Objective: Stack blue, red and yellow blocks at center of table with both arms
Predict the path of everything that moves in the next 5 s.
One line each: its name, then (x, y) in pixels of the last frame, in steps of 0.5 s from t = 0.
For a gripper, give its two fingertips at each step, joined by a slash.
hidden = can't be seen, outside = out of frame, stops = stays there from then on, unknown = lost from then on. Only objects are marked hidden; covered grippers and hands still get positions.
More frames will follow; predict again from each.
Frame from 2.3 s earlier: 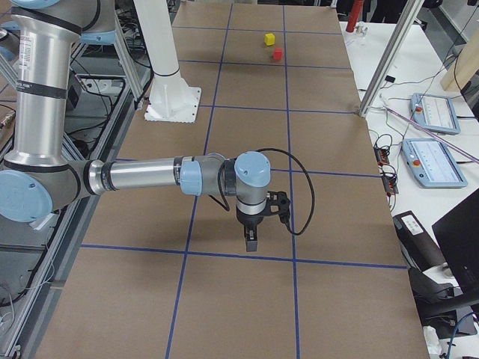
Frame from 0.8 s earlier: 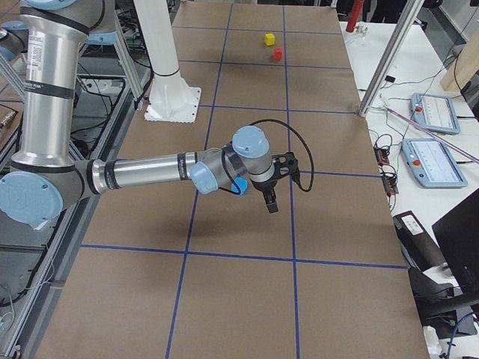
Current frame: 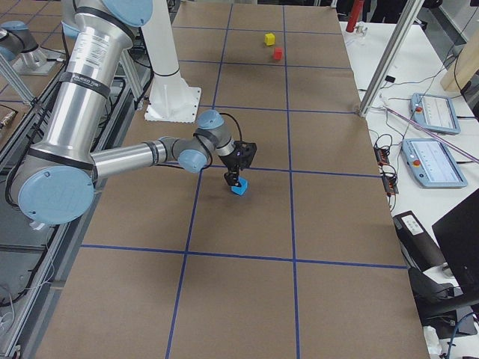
blue block: (239, 186) (239, 186) (239, 186) (239, 186) (248, 166) (260, 137) (263, 124) (264, 113) (266, 103) stops
robot's right gripper: (247, 169)/(240, 187) (244, 174)/(235, 190) (245, 179)/(236, 193) (244, 185)/(237, 195) (248, 169)/(246, 178) (263, 130)/(264, 138) (269, 104)/(269, 111) (267, 102)/(268, 108) (266, 102)/(267, 108) (267, 99)/(268, 109) (294, 90)/(295, 102)

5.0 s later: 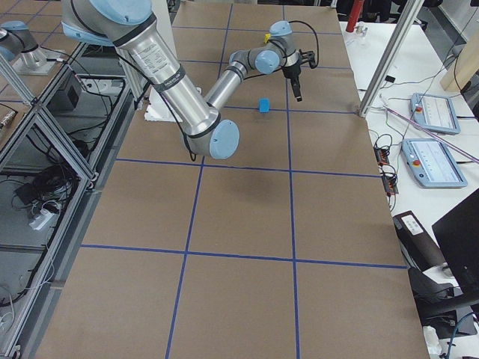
red block: hidden hidden (278, 54) (278, 54) (278, 54) (279, 53) (280, 52) (280, 55) (275, 74) (271, 89) (269, 93)
robot's left gripper: outside outside (274, 16)/(272, 22) (272, 44)/(272, 52) (275, 54)/(273, 62) (275, 55)/(273, 64) (273, 58)/(271, 63) (277, 58)/(276, 63) (268, 77)/(269, 82) (266, 92)/(268, 98) (261, 97)/(262, 104)
robot's right gripper: (297, 90)/(298, 102) (316, 118)/(325, 133) (300, 163)/(313, 183) (290, 176)/(302, 198) (291, 177)/(303, 199) (292, 176)/(304, 198) (293, 177)/(305, 199) (288, 191)/(298, 214) (283, 199)/(292, 223) stops

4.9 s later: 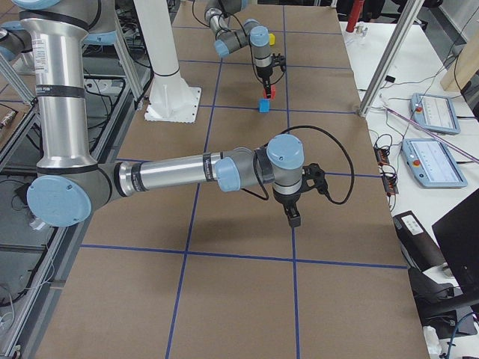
robot's left gripper: (262, 97)/(263, 103) (260, 99)/(261, 105) (260, 99)/(260, 105) (260, 99)/(260, 105) (260, 99)/(260, 106) (260, 99)/(260, 106) (260, 96)/(261, 106) (263, 72)/(262, 82) (269, 38)/(262, 46) (270, 25)/(260, 30) (269, 30)/(260, 35)

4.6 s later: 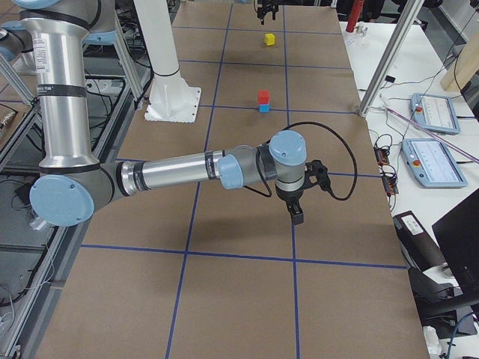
yellow block: (269, 39) (269, 39) (269, 39) (269, 39) (269, 39) (268, 39) (270, 40) (281, 43) (284, 51) (276, 68) (271, 78)
robot's left gripper: (269, 26)/(259, 31) (270, 32)/(260, 36) (274, 37)/(265, 41) (272, 41)/(262, 44) (269, 43)/(259, 46) (267, 45)/(259, 48) (266, 47)/(261, 48) (277, 47)/(273, 49) (284, 54)/(283, 57) (273, 71)/(273, 75) (267, 86)/(267, 92)

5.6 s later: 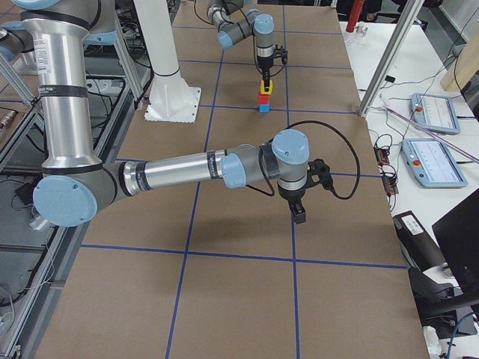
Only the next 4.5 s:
robot's left gripper: (263, 89)/(264, 95) (262, 90)/(263, 96) (260, 90)/(261, 98) (260, 87)/(261, 96) (261, 51)/(258, 60) (275, 12)/(269, 20) (268, 0)/(265, 7) outside/(255, 6) outside/(249, 1) outside/(248, 1)
robot's right gripper: (288, 195)/(298, 219) (288, 195)/(298, 219) (288, 195)/(298, 219) (288, 196)/(297, 220) (288, 200)/(297, 224) (288, 206)/(295, 232) (289, 209)/(293, 236) (285, 215)/(289, 242) (283, 217)/(286, 244) (283, 218)/(286, 245)

